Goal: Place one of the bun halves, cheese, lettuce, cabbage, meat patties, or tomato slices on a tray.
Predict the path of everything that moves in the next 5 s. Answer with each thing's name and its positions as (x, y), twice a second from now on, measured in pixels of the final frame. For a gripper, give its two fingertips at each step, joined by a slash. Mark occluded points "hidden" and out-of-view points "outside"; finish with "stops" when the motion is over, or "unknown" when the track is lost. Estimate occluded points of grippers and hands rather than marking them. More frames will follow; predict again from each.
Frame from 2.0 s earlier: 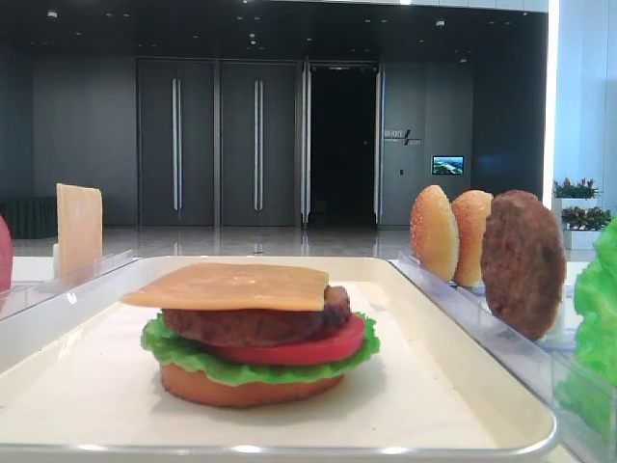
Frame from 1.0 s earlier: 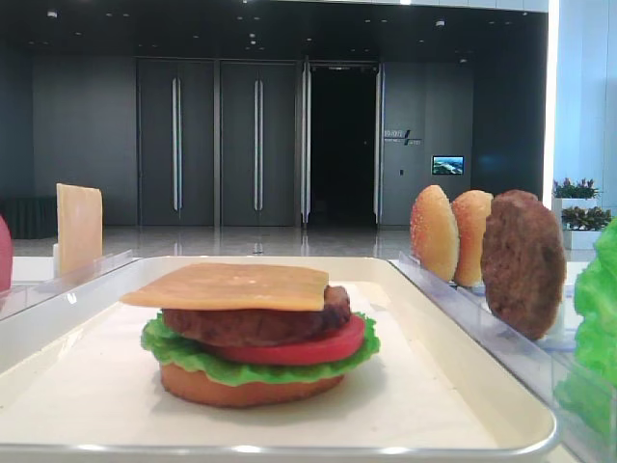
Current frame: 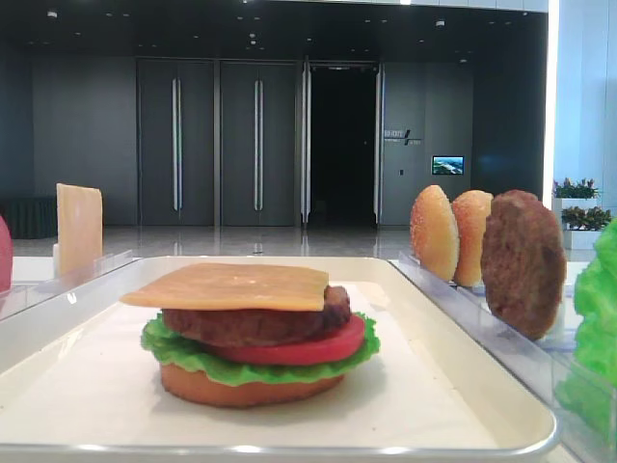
robot's right gripper: outside outside outside outside outside (595, 116)/outside (477, 97)/(517, 104) (415, 107)/(454, 116) (402, 145)/(451, 154) (398, 181)/(447, 190) (395, 210)/(443, 218)

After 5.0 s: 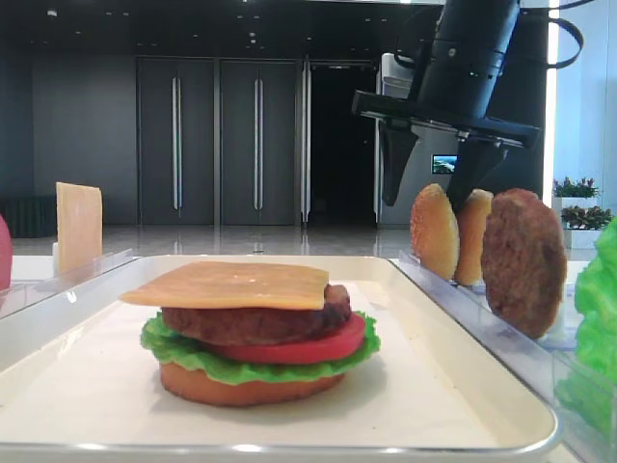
sesame top bun half: (434, 233) (433, 232) (432, 204) (419, 126) (359, 76) (258, 88) (156, 99) (183, 166) (194, 190) (199, 207) (205, 224)
robot's right gripper: (395, 210)/(443, 218) (419, 214)/(440, 216) (420, 202)/(441, 205) (413, 82)/(435, 89) outside outside (167, 21)/(190, 68) (211, 113)/(229, 152) (215, 146)/(231, 184) (217, 156)/(233, 195) (233, 154)/(255, 207)

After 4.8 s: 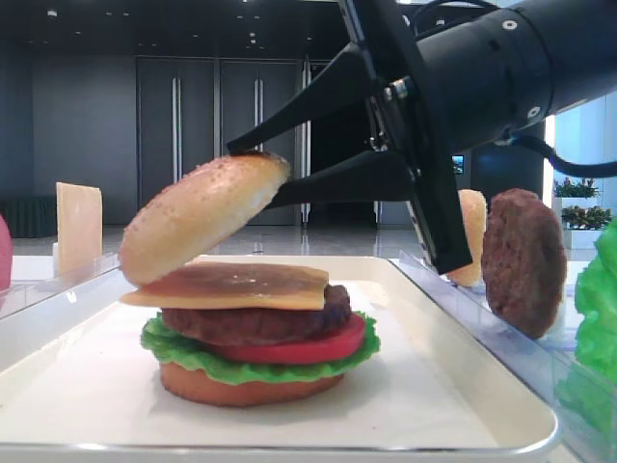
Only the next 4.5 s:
sesame top bun half: (202, 218) (212, 237) (228, 258) stops
robot's right gripper: (228, 156)/(248, 203) (240, 148)/(273, 224) (341, 103)/(377, 177) (566, 55)/(612, 109) outside stops

